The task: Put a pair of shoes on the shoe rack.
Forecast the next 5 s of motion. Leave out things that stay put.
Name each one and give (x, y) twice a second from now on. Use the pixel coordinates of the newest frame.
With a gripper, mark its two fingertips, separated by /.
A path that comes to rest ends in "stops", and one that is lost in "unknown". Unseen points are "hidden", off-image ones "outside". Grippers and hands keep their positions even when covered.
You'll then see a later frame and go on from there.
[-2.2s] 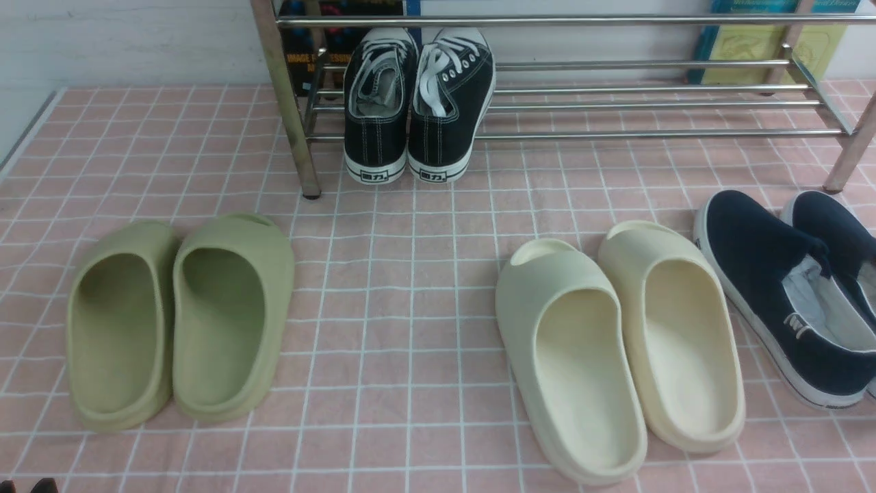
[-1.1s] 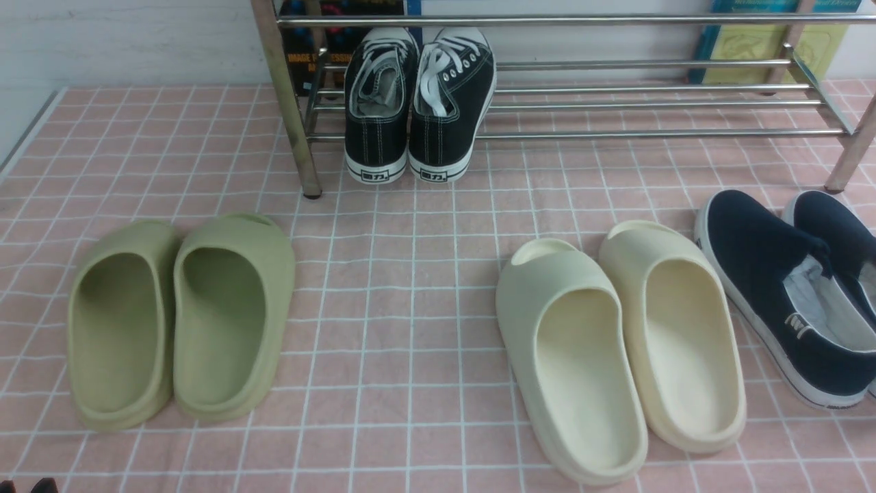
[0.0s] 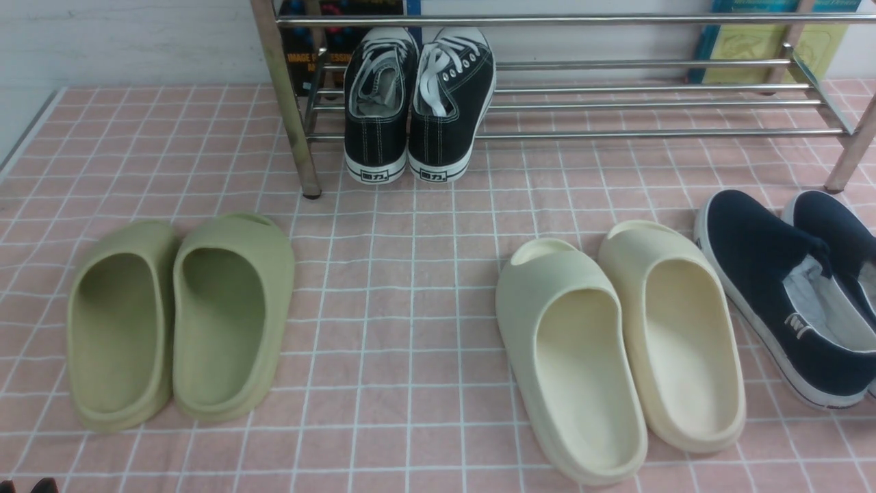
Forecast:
navy slip-on shoe: (790, 296) (789, 295) (789, 295) (788, 294) (750, 220) (711, 145) (672, 70) (662, 84) stops
navy slip-on shoe: (854, 286) (854, 286) (854, 286) (854, 286) (854, 286) (854, 286) (854, 286) (854, 286) (854, 286) (853, 287) (842, 191)
robot's right gripper: outside outside (816, 351)/(848, 340) (795, 350)/(800, 348) (776, 198)/(781, 196) (689, 138)/(692, 137) (660, 102)/(667, 99) (691, 86)/(742, 70) (856, 289)/outside (845, 355)/outside (862, 252)/(866, 251)

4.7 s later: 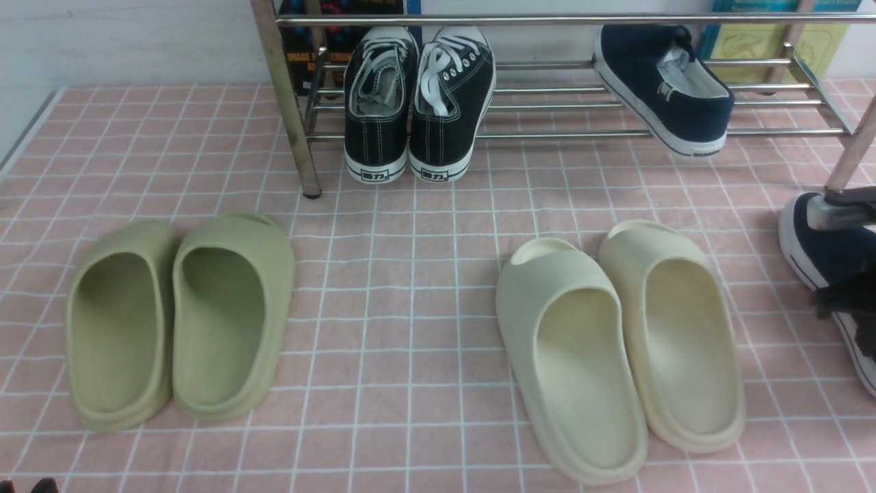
navy slip-on shoe: (853, 288) (835, 126) (792, 96) (756, 77) (752, 77) (760, 79) (760, 79) (758, 79) (747, 75) (727, 75) (730, 77)
robot's right gripper: (866, 349)/(869, 348) (847, 195)/(850, 194) (791, 164)/(794, 164) (741, 123)/(743, 122) (734, 127)/(768, 118) (828, 7)/(856, 1) outside (814, 176)/(814, 175) (780, 136)/(781, 136) (766, 132)/(767, 132) outside

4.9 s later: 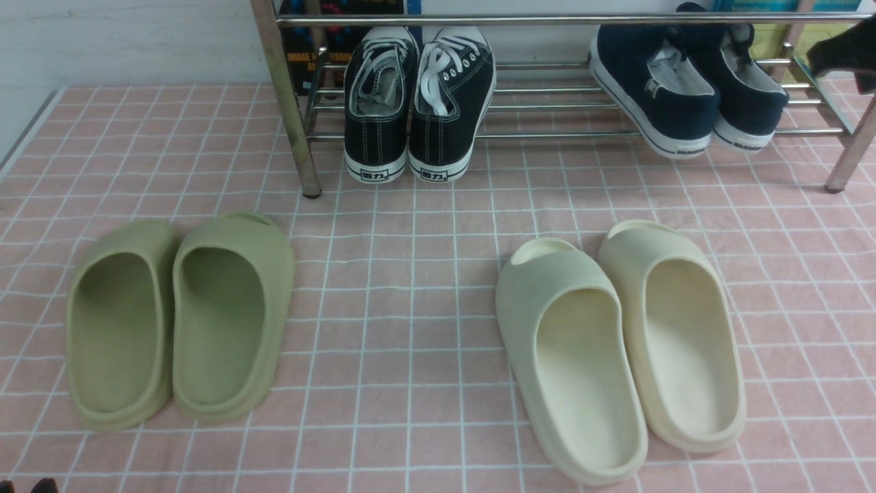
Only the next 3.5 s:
robot's right gripper: (855, 79)/(855, 79) outside outside outside outside outside stops

